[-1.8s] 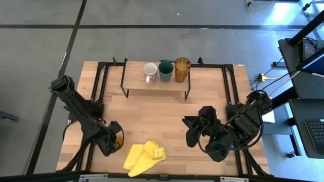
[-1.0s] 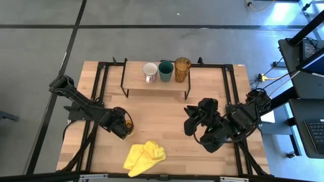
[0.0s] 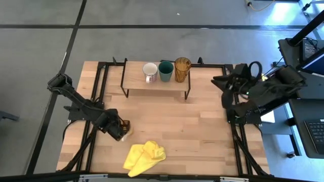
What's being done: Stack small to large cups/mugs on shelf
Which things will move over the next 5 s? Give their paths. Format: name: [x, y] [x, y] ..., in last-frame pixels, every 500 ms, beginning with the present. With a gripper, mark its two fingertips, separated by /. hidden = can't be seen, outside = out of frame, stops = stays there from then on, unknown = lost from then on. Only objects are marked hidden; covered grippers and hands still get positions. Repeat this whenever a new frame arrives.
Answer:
white mug with orange interior: [126, 130] [128, 127] [123, 120] [126, 106] [128, 89] [130, 75] stops
robot's left gripper: [117, 128]/[118, 128] [121, 124]/[122, 124] [117, 119]/[117, 119] [119, 109]/[119, 109] [122, 85]/[122, 85] [124, 70]/[124, 70] stops
robot's right gripper: [210, 81]/[212, 78] [217, 80]/[218, 77] [218, 76]/[219, 73] [217, 76]/[219, 73] [215, 81]/[217, 79] stops

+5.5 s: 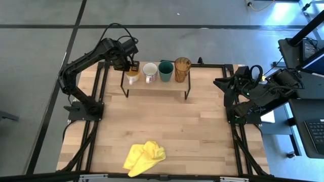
robot's left gripper: [125, 70]/[127, 70] [124, 70]/[126, 70] [124, 71]/[127, 71] [123, 68]/[126, 68] [122, 63]/[124, 64] [147, 97]/[148, 101] [133, 103]/[132, 107] [120, 93]/[120, 96] [116, 92]/[117, 95] [119, 100]/[120, 102] [121, 105]/[121, 108]
robot's right gripper: [213, 82]/[215, 80] [213, 82]/[215, 80] [213, 82]/[215, 80] [213, 82]/[215, 80] [224, 77]/[225, 75] [214, 117]/[212, 113] [238, 129]/[234, 126] [236, 119]/[233, 116] [227, 104]/[226, 101] [220, 109]/[219, 106] [213, 115]/[213, 112]

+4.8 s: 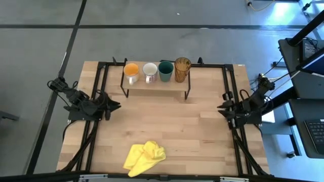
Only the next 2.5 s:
robot's right gripper: [218, 110]/[217, 107] [210, 118]/[209, 115] stops

